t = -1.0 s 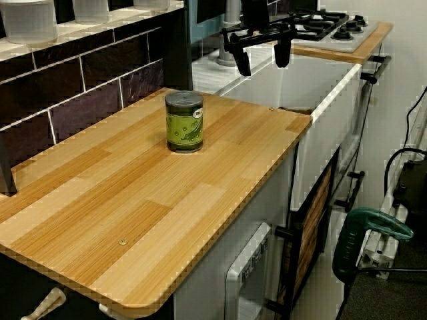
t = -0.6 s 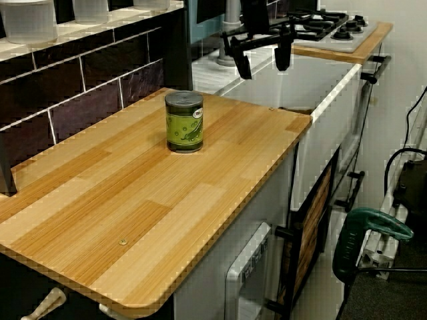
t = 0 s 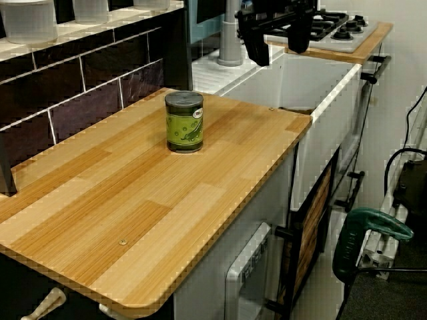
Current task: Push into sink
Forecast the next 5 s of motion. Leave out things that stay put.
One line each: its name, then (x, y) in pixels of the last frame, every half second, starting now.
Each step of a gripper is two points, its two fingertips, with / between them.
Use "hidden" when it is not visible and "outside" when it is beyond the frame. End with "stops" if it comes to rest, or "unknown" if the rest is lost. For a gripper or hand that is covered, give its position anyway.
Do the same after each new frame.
green can of peas: (185, 122) (185, 122) (185, 122) (185, 122) (185, 122) (191, 120) (197, 119) (214, 109) (237, 93) hidden hidden
black robot gripper: (264, 65)/(298, 53) (227, 85)/(258, 69) (191, 104)/(217, 85) (158, 133)/(184, 114) (130, 151)/(160, 131) (149, 143)/(168, 130) (168, 135)/(177, 130) (188, 122)/(192, 120) (209, 106)/(213, 104) (228, 94)/(231, 92) (245, 86)/(248, 84)

